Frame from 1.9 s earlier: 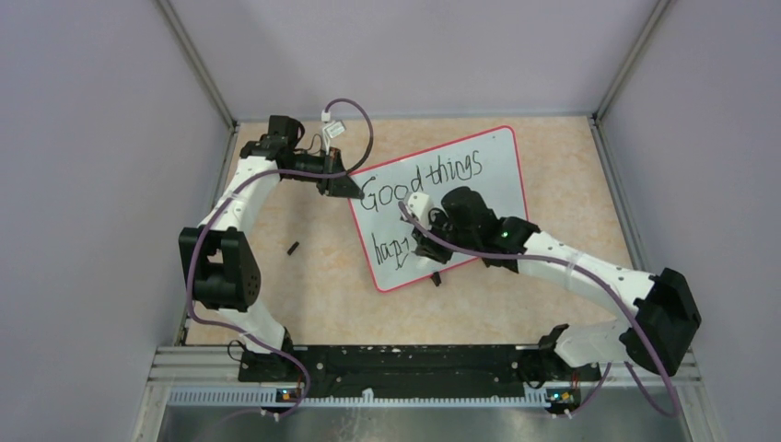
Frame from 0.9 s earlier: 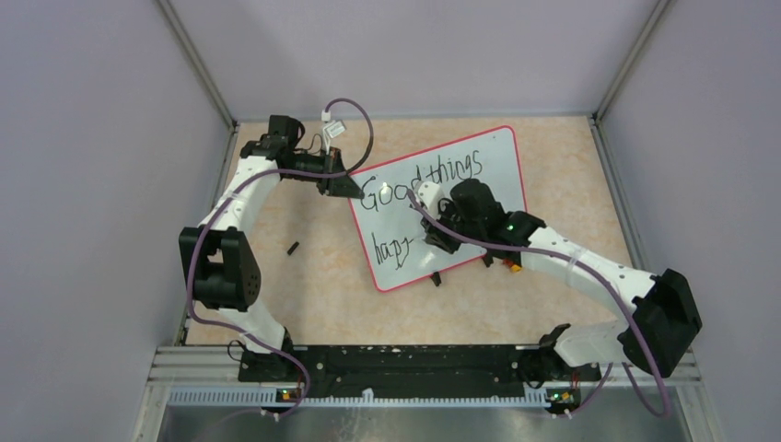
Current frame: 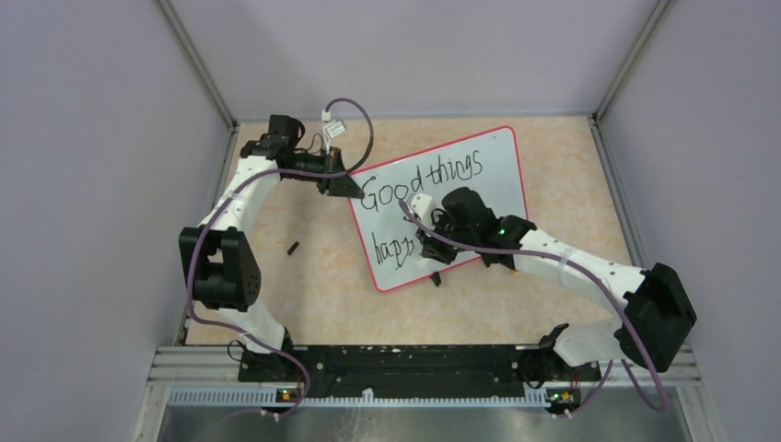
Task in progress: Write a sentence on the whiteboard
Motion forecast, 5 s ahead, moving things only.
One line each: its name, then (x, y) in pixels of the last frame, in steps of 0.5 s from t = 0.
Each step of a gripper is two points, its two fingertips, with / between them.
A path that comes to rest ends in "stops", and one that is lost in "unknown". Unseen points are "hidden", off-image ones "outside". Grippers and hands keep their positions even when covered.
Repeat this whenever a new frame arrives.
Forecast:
white marker pen: (425, 254) (428, 251) (434, 244) (433, 243) (431, 244) (437, 242) (436, 237) (433, 238) (432, 244) (436, 246) (442, 242)
robot's right gripper: (424, 251)/(425, 249) (427, 246)/(428, 244) (433, 239)/(434, 237) (432, 240)/(433, 238) (430, 241)/(431, 239) (437, 239)/(438, 237) (436, 232)/(437, 230) (431, 236)/(432, 234) (431, 242)/(432, 240) (435, 243)/(436, 241) (442, 241)/(443, 239)

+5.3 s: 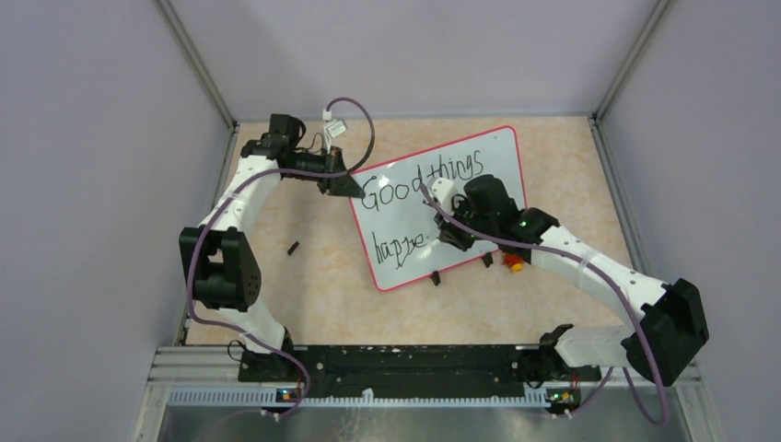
white marker pen: (443, 238) (444, 243) (444, 244) (443, 235) (447, 239) (450, 245) (451, 234) (454, 236) (456, 240) (458, 231) (453, 226)
robot's right gripper: (442, 235)/(443, 233) (442, 235)/(443, 233) (444, 243)/(445, 241) (442, 229)/(443, 227) (447, 232)/(448, 230) (450, 242)/(451, 240) (451, 231)/(452, 229) (456, 227)/(457, 225) (455, 234)/(456, 233) (458, 231)/(459, 229) (452, 224)/(454, 222)

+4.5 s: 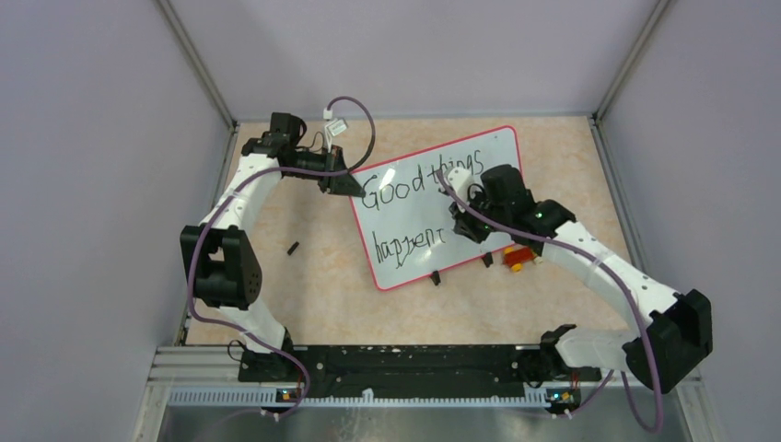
white marker pen: (458, 231) (453, 226) (453, 227) (461, 231) (460, 230) (460, 243) (462, 237) (464, 231) (466, 229) (470, 234) (472, 225)
robot's right gripper: (457, 228)/(458, 226) (452, 223)/(453, 221) (452, 223)/(454, 222) (461, 227)/(462, 225) (460, 226)/(461, 224) (459, 238)/(460, 237) (460, 238)/(461, 237) (461, 224)/(462, 222) (465, 230)/(466, 228) (469, 232)/(471, 231) (474, 220)/(475, 218)

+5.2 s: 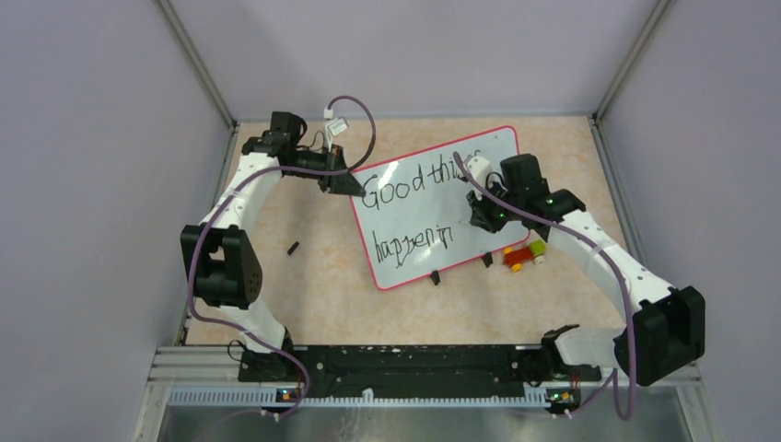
white marker pen: (473, 222) (469, 222) (470, 232) (471, 233) (469, 240) (467, 248) (466, 246) (477, 245) (480, 240) (473, 230) (467, 221)
robot's right gripper: (473, 219)/(475, 218) (468, 220)/(469, 218) (470, 231)/(472, 230) (472, 218)/(474, 217) (473, 225)/(474, 223) (470, 247)/(471, 245) (462, 242)/(463, 240) (483, 244)/(485, 242) (481, 240)/(483, 239) (481, 241)/(483, 239) (469, 215)/(470, 213)

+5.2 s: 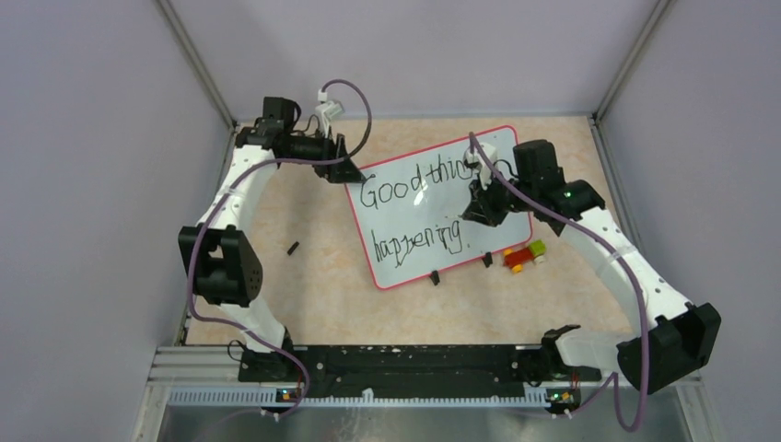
white marker pen: (465, 217) (461, 217) (458, 217) (458, 217) (456, 216) (449, 212) (442, 221) (437, 227) (433, 228) stops
black marker cap: (293, 248) (293, 248) (293, 248) (293, 249) (287, 248) (283, 199) hidden hidden hidden hidden hidden
robot's left gripper: (354, 170)/(364, 178) (271, 173)/(290, 182) (274, 236)/(289, 245) (289, 245)/(299, 251) (290, 247)/(290, 247) (285, 182)/(285, 182) (375, 204)/(375, 204) (382, 229)/(382, 229) (386, 232)/(386, 232) stops
robot's right gripper: (465, 213)/(466, 212) (459, 212)/(460, 210) (456, 214)/(457, 213) (456, 215)/(457, 213) (456, 215)/(457, 213) (448, 209)/(449, 208) (438, 213)/(438, 212) (433, 228)/(433, 228) (429, 225)/(429, 225) stops

